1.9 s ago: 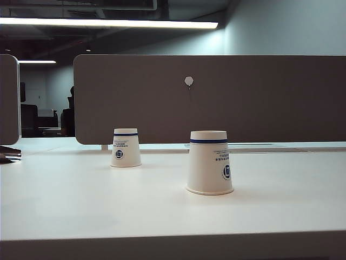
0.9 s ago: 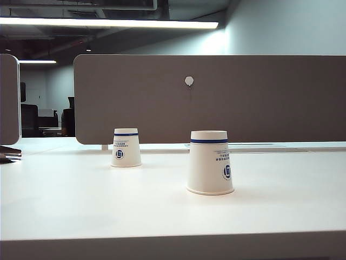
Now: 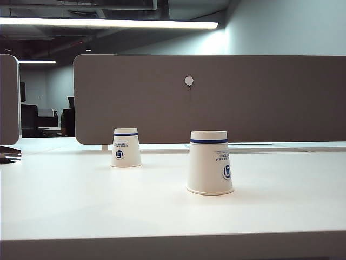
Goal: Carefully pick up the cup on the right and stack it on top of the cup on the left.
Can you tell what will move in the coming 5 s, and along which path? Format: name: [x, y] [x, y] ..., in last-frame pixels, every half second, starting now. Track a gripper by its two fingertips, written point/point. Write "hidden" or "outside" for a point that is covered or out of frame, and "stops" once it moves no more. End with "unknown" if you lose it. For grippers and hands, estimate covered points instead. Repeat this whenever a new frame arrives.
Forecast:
white paper cup with blue stripe: [210, 163] [210, 163] [210, 163] [210, 163] [210, 163] [209, 163] [183, 132] [150, 103] [137, 125] [132, 141] [135, 144]
white paper cup with blue stripe: [126, 148] [126, 148] [126, 148] [126, 148] [126, 148] [126, 148] [126, 148] [127, 148] [129, 149] [132, 149] [135, 149]
robot's right gripper: outside outside [318, 68]/[333, 77] [195, 98]/[225, 100] [203, 138]/[233, 135] [190, 129]/[219, 127] [192, 134]/[217, 132] [135, 68]/[157, 70] [118, 95]/[138, 95] [121, 127]/[141, 126] [122, 127]/[149, 125]

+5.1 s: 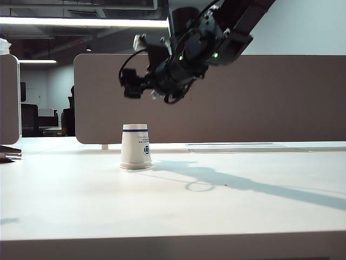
robot's right gripper: [127, 96]/[154, 96] [167, 88]/[192, 88] [181, 94]/[206, 93] [208, 103]/[231, 102] [228, 66]/[255, 65] [289, 14]/[325, 13] [330, 11]/outside outside outside stops

